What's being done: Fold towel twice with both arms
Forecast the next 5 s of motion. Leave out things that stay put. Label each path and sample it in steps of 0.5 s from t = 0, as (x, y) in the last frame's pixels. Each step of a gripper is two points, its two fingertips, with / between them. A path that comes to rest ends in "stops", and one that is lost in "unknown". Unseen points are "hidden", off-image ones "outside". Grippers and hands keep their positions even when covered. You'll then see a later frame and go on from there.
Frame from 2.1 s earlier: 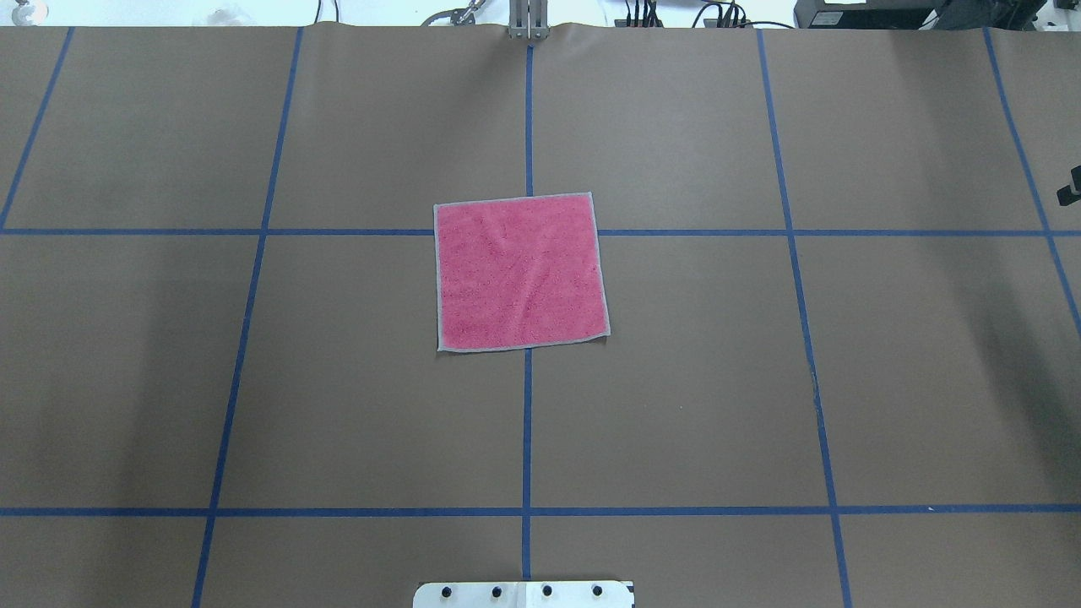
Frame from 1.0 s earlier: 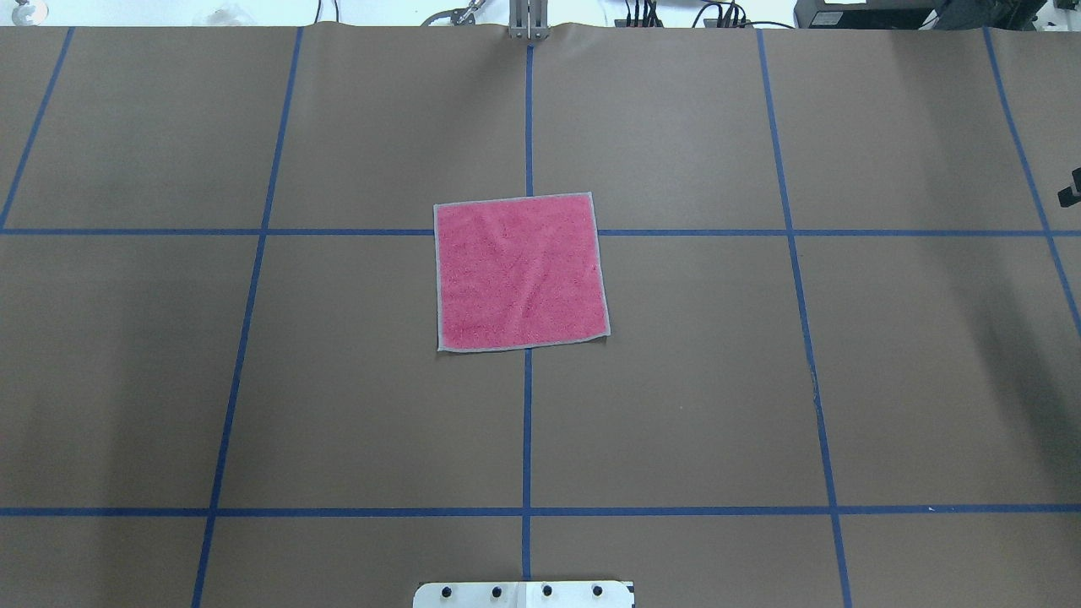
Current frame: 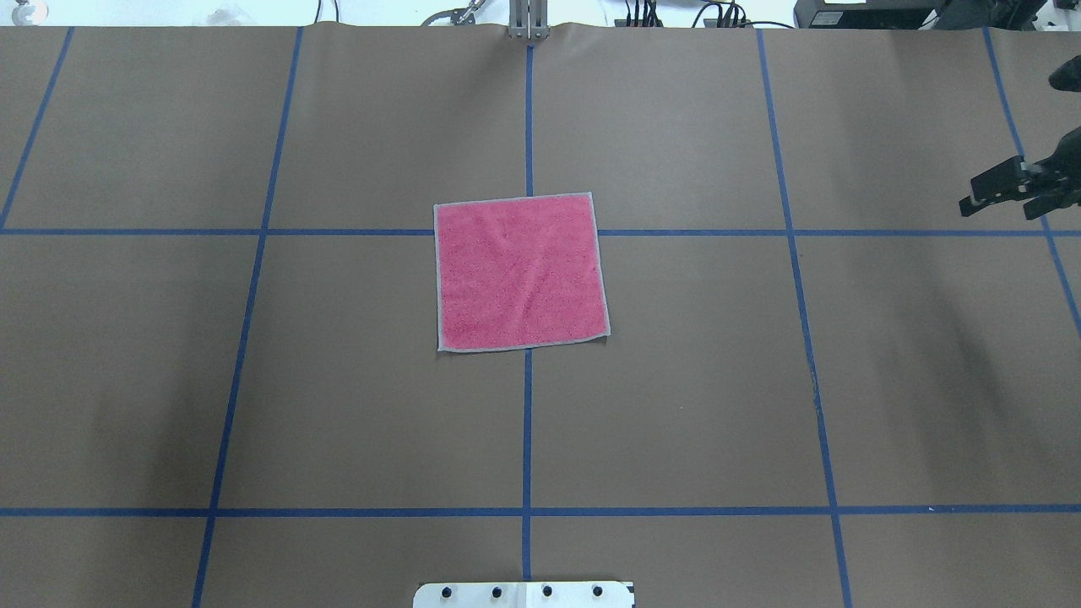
robot's left gripper: outside (74, 266)/(129, 228) (205, 283)/(260, 244) (334, 340)/(388, 298) (379, 346)/(433, 305) (397, 340)/(450, 298) stops
robot's right gripper: (963, 211)/(1024, 214) (822, 229)/(884, 244) (680, 269)/(741, 291) (621, 301)/(680, 330) (593, 302)/(644, 336) (581, 304)/(626, 342) (584, 311)/(629, 350) (590, 320)/(625, 350) (593, 322)/(625, 350) (597, 326)/(619, 346) (605, 333)/(611, 339)

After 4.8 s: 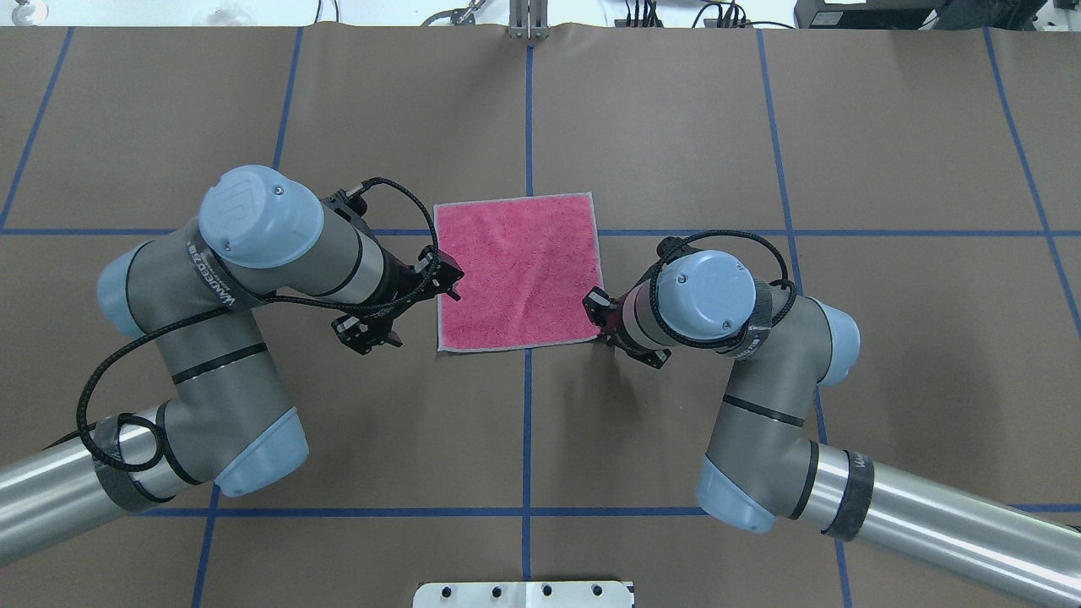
robot's left gripper: (400, 338)/(453, 297) (401, 338)/(454, 296) (403, 338)/(456, 296) (412, 343)/(464, 301) (416, 359)/(466, 318) (416, 371)/(465, 333) (426, 372)/(466, 343) (432, 369)/(462, 346) stops
robot's right gripper: (600, 329)/(615, 343) (606, 334)/(606, 334) (611, 335)/(611, 335) (610, 348)/(610, 348) (612, 360)/(612, 360) stops

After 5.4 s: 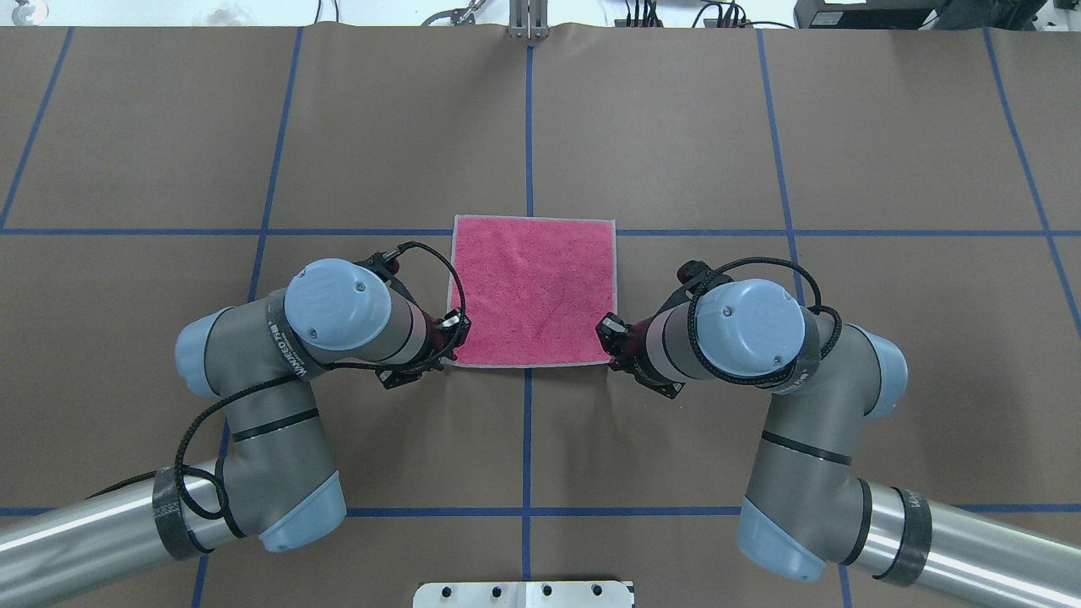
pink and grey towel: (532, 292) (536, 296) (540, 299) (545, 303) (547, 300) (545, 290) (544, 283) (544, 278) (542, 273) stops
robot's left gripper: (439, 365)/(452, 354) (448, 358)/(448, 358) (456, 356)/(456, 356) (467, 354)/(467, 354) (469, 346)/(469, 345) (461, 308)/(461, 308) (463, 286)/(463, 286) (463, 261)/(464, 261) (465, 251)/(465, 251) (465, 244)/(465, 243) (461, 239)/(461, 239)
robot's right gripper: (616, 363)/(616, 363) (616, 363)/(616, 363) (620, 363)/(620, 363) (629, 368)/(629, 368) (629, 356)/(629, 356) (626, 315)/(626, 315) (624, 296)/(624, 296) (632, 278)/(632, 278) (620, 256)/(620, 256) (621, 247)/(621, 247) (620, 243)/(620, 243)

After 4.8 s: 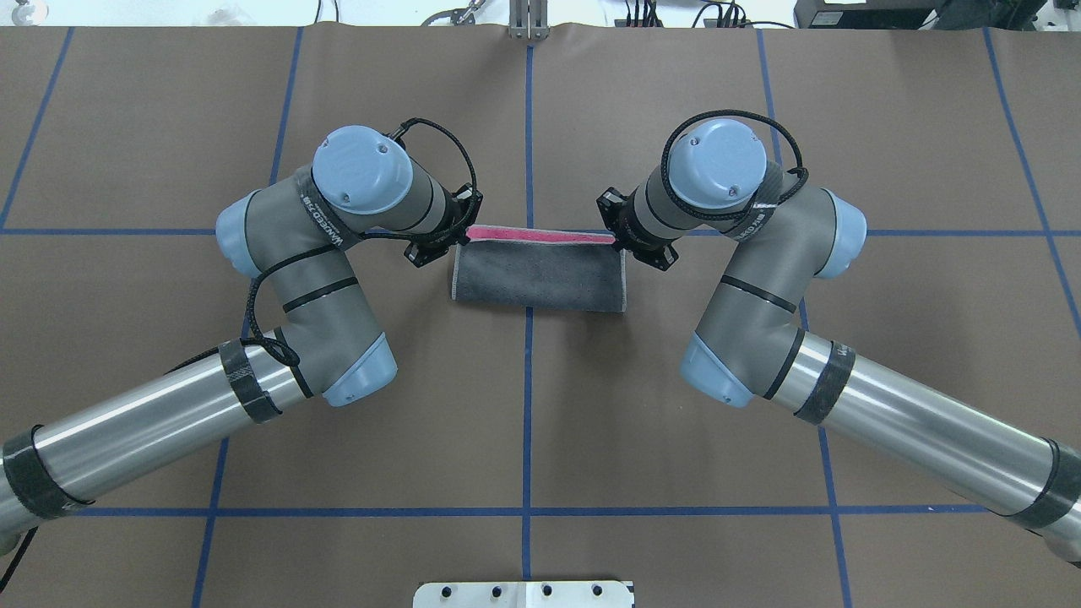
pink and grey towel: (539, 269) (539, 267) (539, 265) (539, 265) (539, 265) (539, 265) (539, 265) (539, 265) (538, 265) (535, 272) (533, 308)
robot's left gripper: (462, 240)/(462, 240) (459, 235)/(459, 234) (458, 233)/(458, 233) (454, 236)/(459, 231) (435, 236)/(474, 192) (442, 221)/(482, 175) stops
robot's right gripper: (619, 245)/(619, 245) (622, 240)/(622, 240) (623, 239)/(623, 239) (622, 238)/(623, 238) (609, 216)/(630, 238) (602, 232)/(636, 281) (597, 281)/(620, 325) (607, 287)/(622, 317) (614, 295)/(618, 302) (612, 302)/(612, 303) (585, 368)/(586, 369)

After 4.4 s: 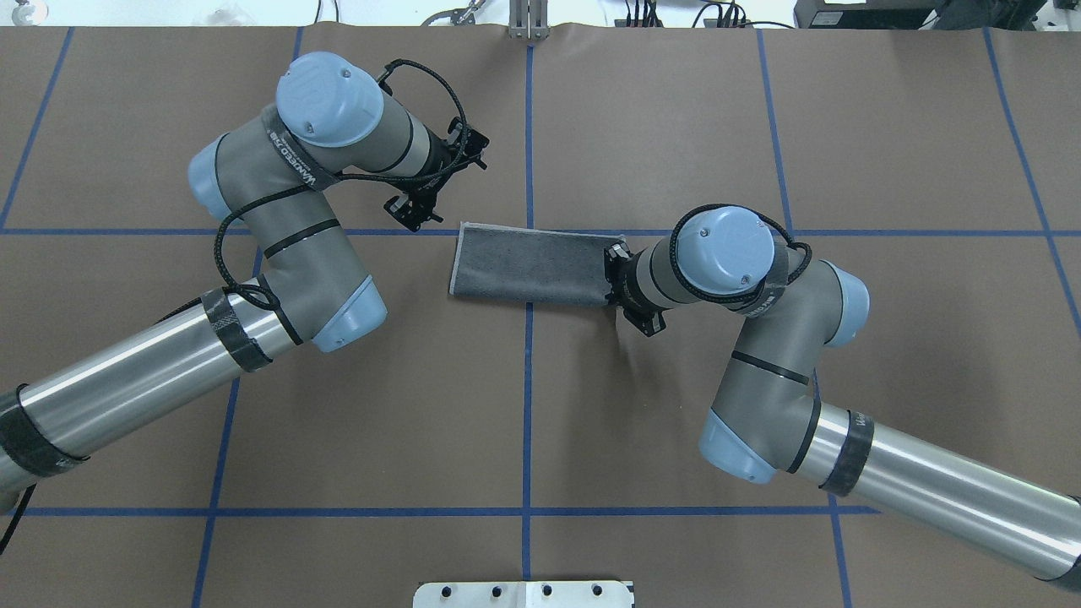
pink and grey towel: (535, 265) (533, 301) (531, 337) (529, 365) stops
robot's left gripper: (438, 216)/(478, 168) (441, 215)/(481, 167) (441, 216)/(481, 167) (442, 216)/(482, 168) (447, 260)/(489, 210) (461, 370)/(502, 321) (477, 459)/(516, 414) (496, 464)/(531, 423) (514, 457)/(546, 420) stops
robot's right gripper: (613, 299)/(614, 300) (592, 355)/(592, 356) (556, 412)/(556, 413) (537, 418)/(541, 425) (555, 339)/(588, 393) (606, 268)/(647, 319) (628, 250)/(670, 299) (637, 242)/(679, 291) (642, 246)/(683, 294) stops

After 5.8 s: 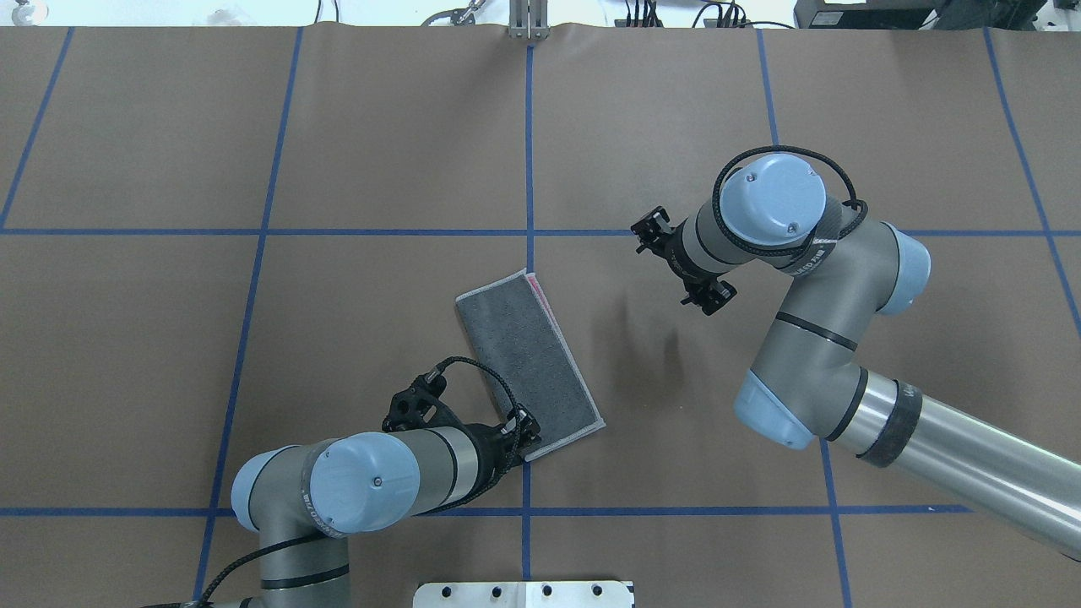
pink and grey towel: (529, 365) (529, 362) (526, 352) (517, 329) (512, 311) (513, 298) (512, 284) (510, 275) (506, 264) (503, 255) (502, 253)
robot's left gripper: (519, 456)/(536, 435) (530, 444)/(530, 443) (533, 411)/(533, 410) (512, 346)/(513, 346) (508, 302)/(508, 301) (511, 265)/(511, 264) (508, 241)/(509, 240) (511, 228)/(511, 228) (513, 210)/(513, 209) (508, 200)/(510, 196) (499, 213)/(524, 160)

